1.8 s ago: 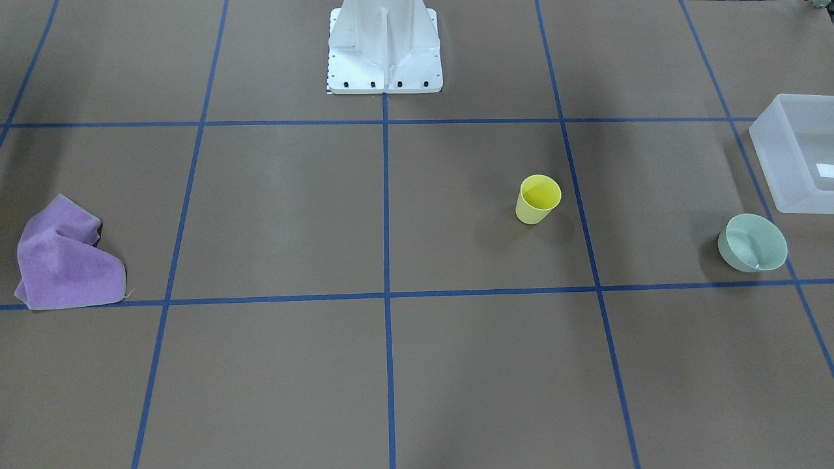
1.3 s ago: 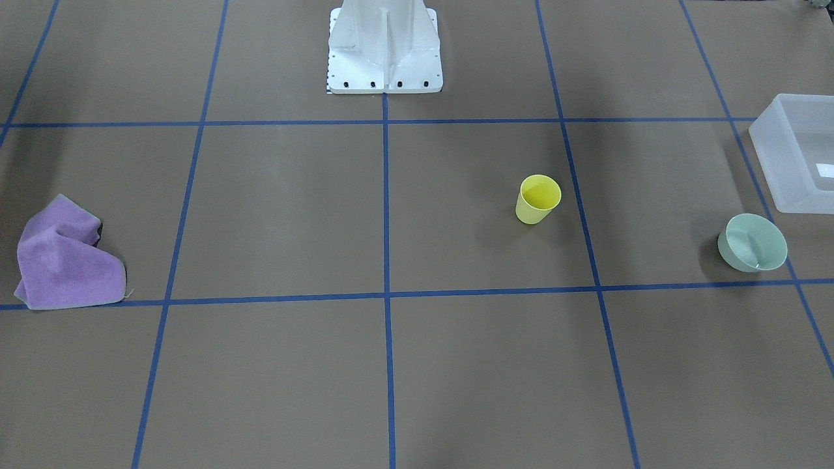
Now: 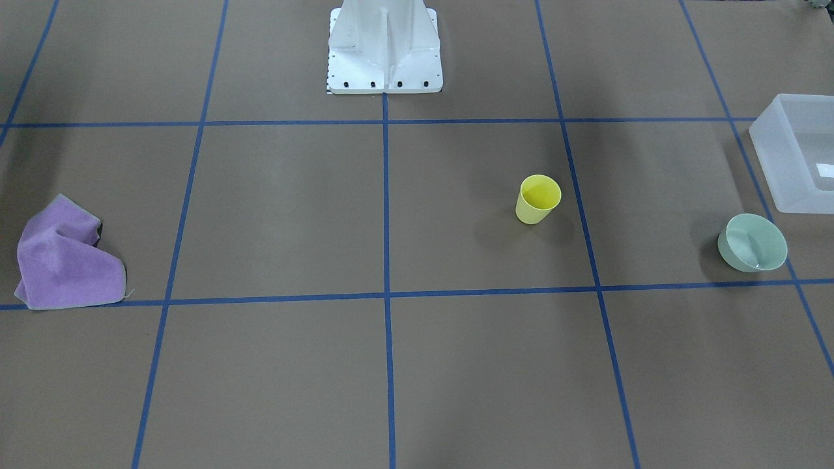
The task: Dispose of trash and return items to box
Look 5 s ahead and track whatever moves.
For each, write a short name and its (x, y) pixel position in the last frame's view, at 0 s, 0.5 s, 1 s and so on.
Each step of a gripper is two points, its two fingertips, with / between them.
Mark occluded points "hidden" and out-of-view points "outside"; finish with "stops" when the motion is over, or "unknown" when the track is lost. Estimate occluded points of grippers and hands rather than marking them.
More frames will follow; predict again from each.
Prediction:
yellow cup: (537, 199) (537, 199) (537, 199) (537, 199) (537, 199) (537, 199) (537, 199) (536, 196) (557, 192) (610, 186) (664, 179)
robot's left gripper: outside outside outside/(793, 173) (710, 175)/(671, 180) (623, 189)/(585, 197) (583, 191)/(545, 198) (576, 193)/(541, 199) (557, 198)/(544, 201) (547, 185)/(546, 185) (577, 183)/(576, 184) (669, 181)/(668, 181)
robot's right gripper: outside outside outside outside outside outside outside outside outside outside (31, 221)/outside

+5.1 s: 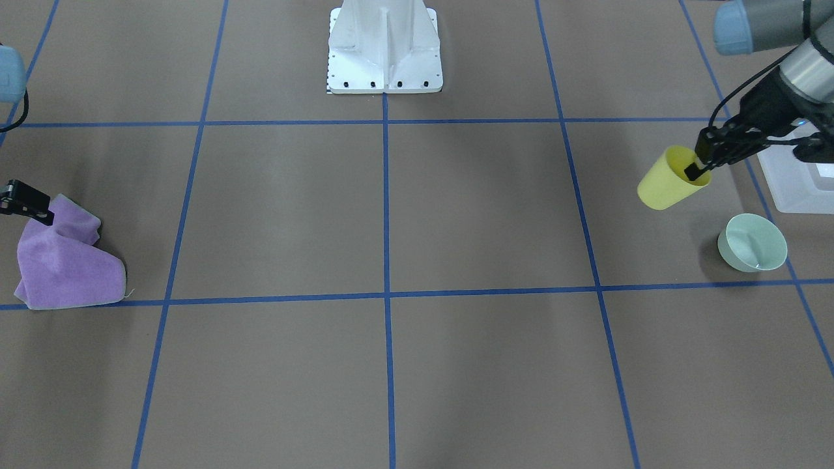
yellow cup: (672, 179) (767, 170) (833, 164) hidden hidden hidden hidden hidden (827, 156) stops
purple cloth: (65, 259) (65, 259) (65, 260) (66, 258) (68, 243) (70, 231) hidden hidden hidden hidden hidden
robot's left gripper: (687, 179)/(686, 179) (816, 163)/(815, 163) outside outside outside outside outside outside outside outside outside
robot's right gripper: (40, 222)/outside (64, 228)/(5, 233) (64, 248)/(5, 251) (70, 260)/(27, 264) (57, 253)/(54, 253) (34, 213)/(31, 213) outside outside outside outside outside

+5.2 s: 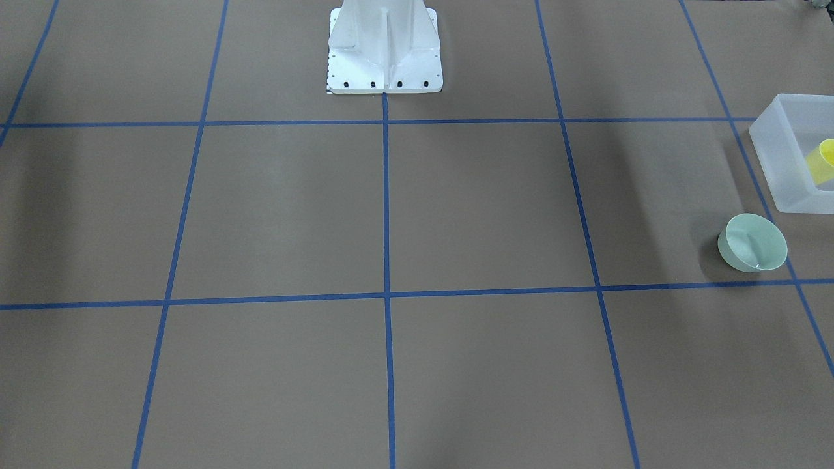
robot's left gripper: outside outside outside/(831, 255) outside/(800, 251) (822, 250)/(780, 250) (806, 251)/(763, 250) (789, 252)/(754, 251) (767, 251)/(765, 251) (772, 237)/(770, 237) outside outside

